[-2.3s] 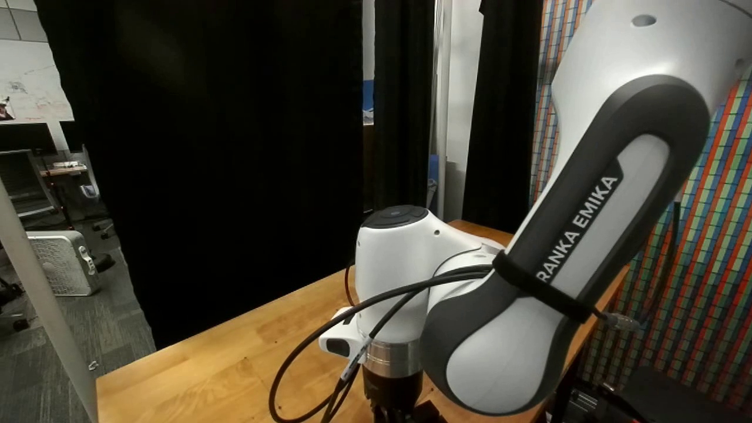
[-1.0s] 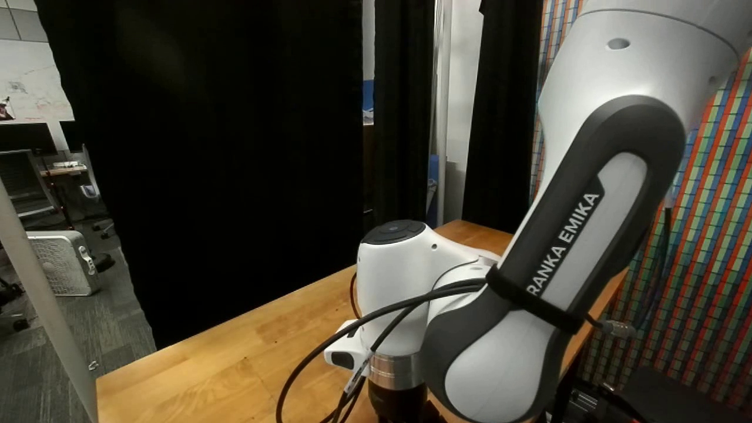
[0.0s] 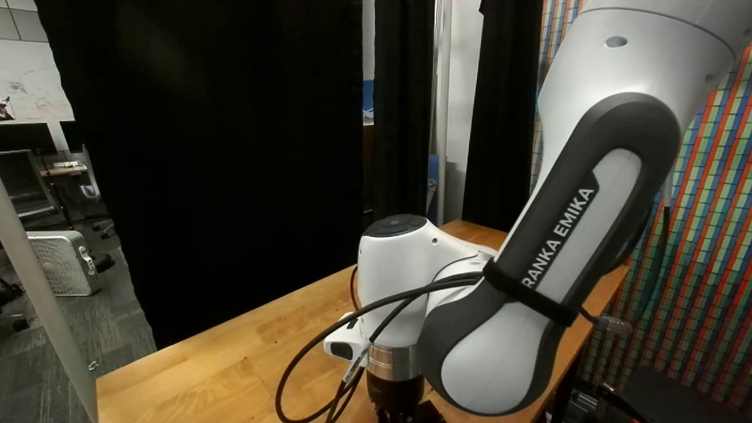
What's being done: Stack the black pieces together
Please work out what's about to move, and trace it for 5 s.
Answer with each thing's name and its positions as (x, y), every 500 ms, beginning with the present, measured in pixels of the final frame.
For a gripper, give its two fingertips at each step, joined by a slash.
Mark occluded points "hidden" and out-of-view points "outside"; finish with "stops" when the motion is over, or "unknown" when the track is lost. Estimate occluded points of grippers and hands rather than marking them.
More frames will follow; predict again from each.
black rail piece: (404, 421) (398, 403) (403, 348) (410, 289) (428, 273) (431, 280) (424, 284) (420, 286) (416, 289) (419, 291) (421, 294)
gripper: outside (386, 399)/outside (387, 328)/(401, 354) (400, 282)/(416, 300) (419, 269)/(437, 283) (422, 278)/(441, 290) (417, 283)/(434, 295) (412, 283)/(429, 296) (409, 284)/(424, 298) (411, 285)/(426, 299) (413, 289)/(428, 303)

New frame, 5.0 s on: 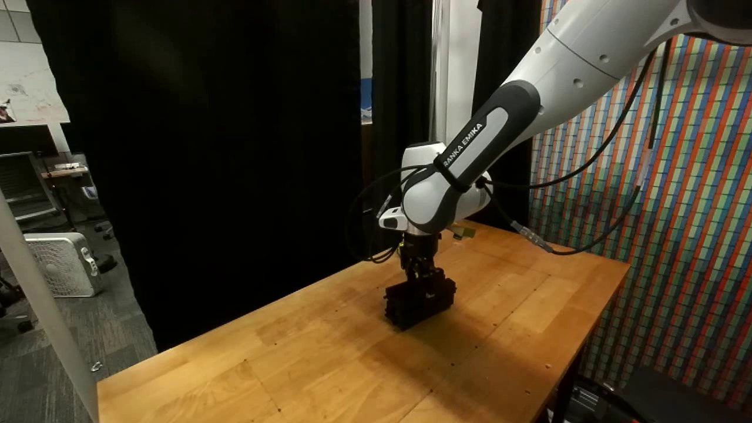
gripper: (413, 289)/(428, 303) (414, 290)/(429, 304) (414, 291)/(429, 305) (412, 292)/(428, 306) (411, 290)/(430, 306) (410, 287)/(431, 306) (401, 278)/(423, 297) (408, 266)/(424, 286) (438, 232)/(441, 248) (497, 201)/(486, 212) (547, 204)/(515, 215)

